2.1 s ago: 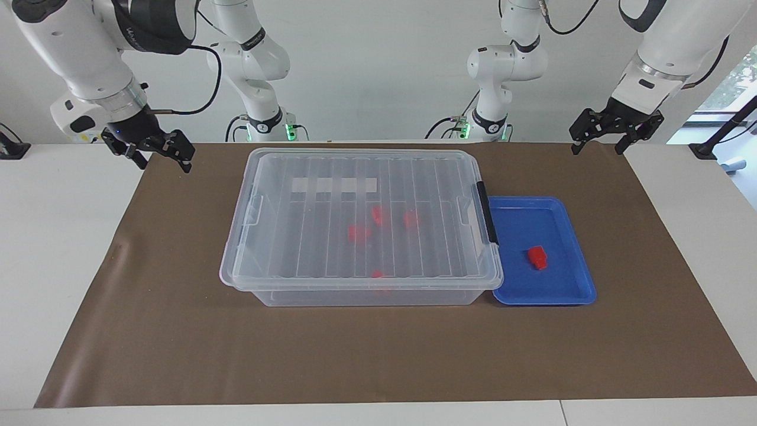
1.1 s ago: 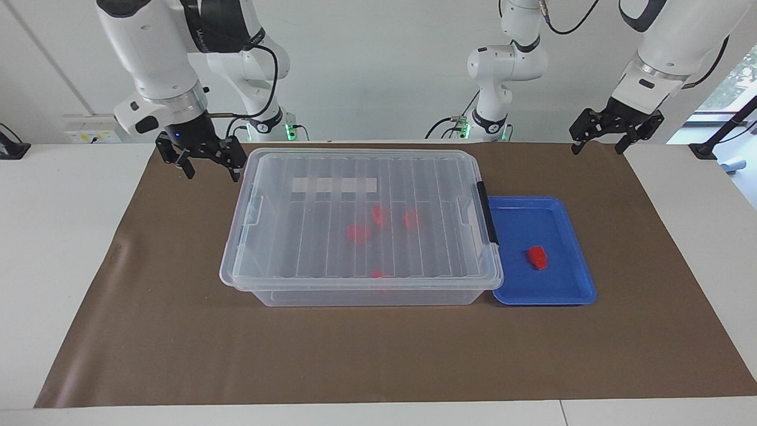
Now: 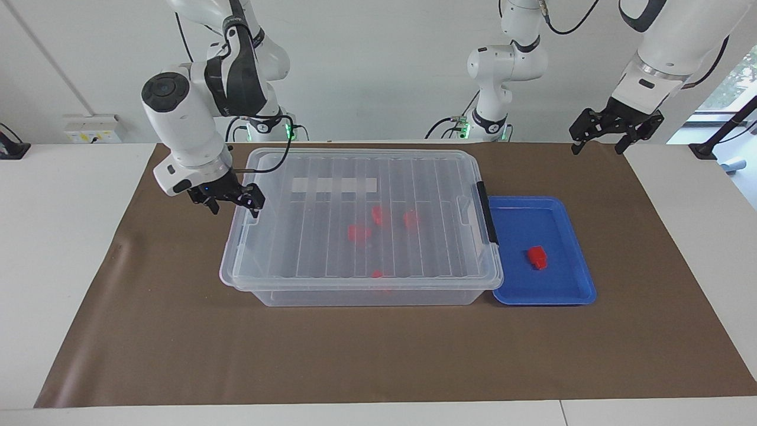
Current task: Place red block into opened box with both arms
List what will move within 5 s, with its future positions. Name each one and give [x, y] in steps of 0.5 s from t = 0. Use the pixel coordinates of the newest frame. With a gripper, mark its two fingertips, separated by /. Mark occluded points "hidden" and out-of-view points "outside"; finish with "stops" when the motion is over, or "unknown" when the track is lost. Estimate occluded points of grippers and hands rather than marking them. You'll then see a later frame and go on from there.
clear plastic box lid: [361, 218] [351, 217] [321, 216] [294, 215] [275, 214] [270, 214] stops
robot's left gripper: [580, 150]/[620, 149] [580, 150]/[620, 149] [580, 150]/[620, 149] [580, 150]/[620, 149] [579, 160]/[619, 160] [559, 201]/[596, 200] [544, 239]/[577, 235] [532, 255]/[562, 251] [524, 259]/[554, 255] [523, 256]/[552, 253] [533, 258]/[544, 257]
robot's right gripper: [214, 215]/[250, 218] [197, 216]/[234, 218] [161, 216]/[198, 216] [131, 212]/[169, 211] [116, 210]/[155, 209] [110, 208]/[148, 208] [113, 202]/[154, 201] [148, 166]/[191, 167] [142, 158]/[184, 160] stops

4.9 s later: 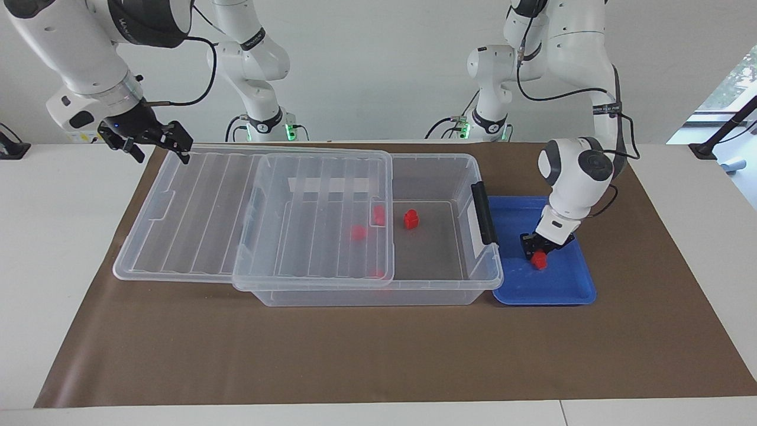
red block: [538, 258] [542, 256] [551, 215] [486, 201] [453, 216] [441, 244] [436, 255] stops
robot's left gripper: [531, 258]/[544, 256] [541, 248]/[553, 246] [537, 210]/[550, 210] [466, 198]/[479, 198] [440, 227]/[453, 228] [434, 245]/[446, 246] [429, 253]/[441, 254] [421, 251]/[452, 253] [432, 218]/[468, 219] [472, 198]/[509, 195] [532, 197]/[569, 192]
robot's right gripper: [143, 159]/[185, 160] [143, 159]/[185, 160] [143, 159]/[185, 160] [143, 159]/[185, 160] [143, 159]/[185, 160] [143, 159]/[185, 160] [143, 159]/[185, 160] [143, 159]/[185, 160] [143, 159]/[185, 160] [120, 174]/[157, 173] [124, 190]/[127, 190]

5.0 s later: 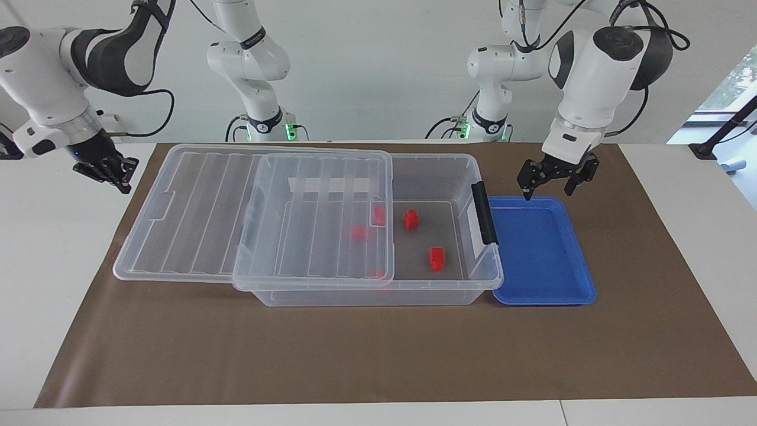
clear plastic box lid: [269, 214] [269, 214] [269, 214] [277, 215] [285, 215] [315, 216] [335, 217] [345, 217] [354, 217] [361, 218] [362, 218]
robot's left gripper: [531, 197]/[569, 192] [551, 182]/[590, 178] [549, 181]/[589, 178] [550, 181]/[590, 178] [559, 178]/[600, 175] [580, 161]/[620, 160] [579, 151]/[619, 150] [578, 146]/[620, 147] [578, 145]/[619, 147] [578, 145]/[620, 147] [580, 138]/[622, 140]
robot's right gripper: [124, 190]/[127, 190] [131, 201]/[131, 201] [139, 206]/[140, 206] [150, 209]/[150, 209] [165, 212]/[165, 212] [187, 215]/[187, 215] [208, 215]/[208, 215] [224, 215]/[224, 215] [229, 214]/[229, 214] [236, 214]/[236, 214] [233, 208]/[234, 208]

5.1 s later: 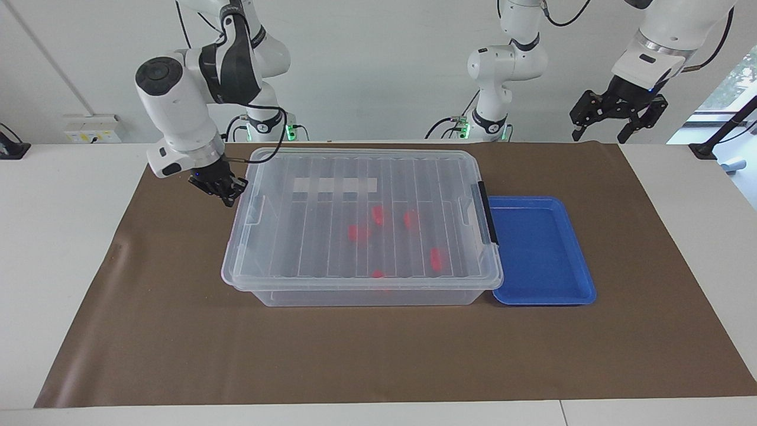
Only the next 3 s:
robot's left gripper: [581, 137]/[623, 139] [583, 130]/[625, 132] [583, 126]/[627, 127] [583, 130]/[625, 132] [581, 163]/[623, 165] stops
robot's right gripper: [231, 205]/[231, 205] [179, 163]/[181, 163] [149, 156]/[180, 159] [148, 154]/[188, 158] stops

